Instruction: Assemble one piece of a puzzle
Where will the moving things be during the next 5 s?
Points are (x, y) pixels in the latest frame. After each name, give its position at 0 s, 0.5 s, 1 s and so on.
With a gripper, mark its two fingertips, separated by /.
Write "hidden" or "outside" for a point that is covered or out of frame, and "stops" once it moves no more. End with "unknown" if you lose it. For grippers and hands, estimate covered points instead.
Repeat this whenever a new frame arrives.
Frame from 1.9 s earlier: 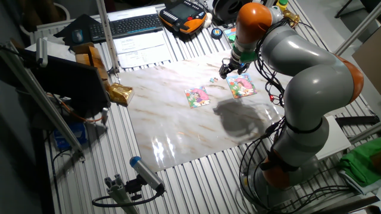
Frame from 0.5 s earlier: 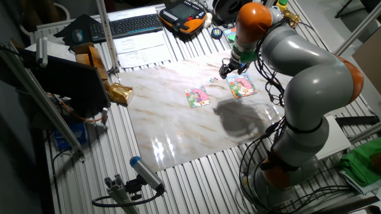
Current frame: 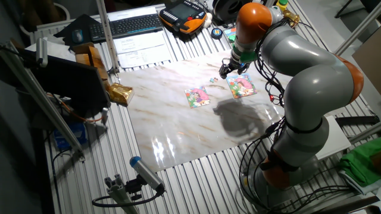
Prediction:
robot gripper: (224, 78)/(239, 74) (224, 78)/(239, 74) (226, 78)/(236, 75) (228, 78)/(233, 76) (229, 78)/(231, 77) (227, 77)/(230, 77) (225, 78)/(227, 78) (223, 79)/(225, 78) stops

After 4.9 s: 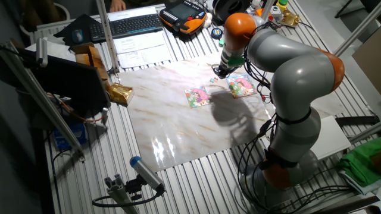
robot gripper: (221, 78)/(223, 78) (219, 80)/(222, 79) (218, 81)/(221, 80) (218, 80)/(221, 80) (218, 80)/(221, 80) (218, 81)/(221, 81) (220, 81)/(223, 80) (221, 79)/(223, 79) (221, 78)/(223, 77) (218, 79)/(222, 78) (213, 81)/(222, 79)

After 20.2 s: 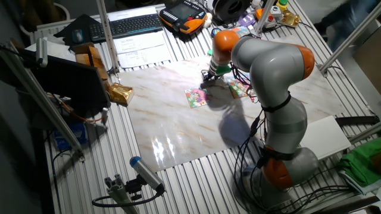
robot gripper: (207, 81)/(213, 80) (207, 81)/(213, 80) (207, 82)/(213, 80) (207, 82)/(213, 80) (206, 82)/(213, 80) (206, 82)/(213, 80) (207, 81)/(213, 80) (210, 79)/(214, 78) (212, 78)/(215, 77) (213, 77)/(215, 77) (215, 76)/(217, 75)

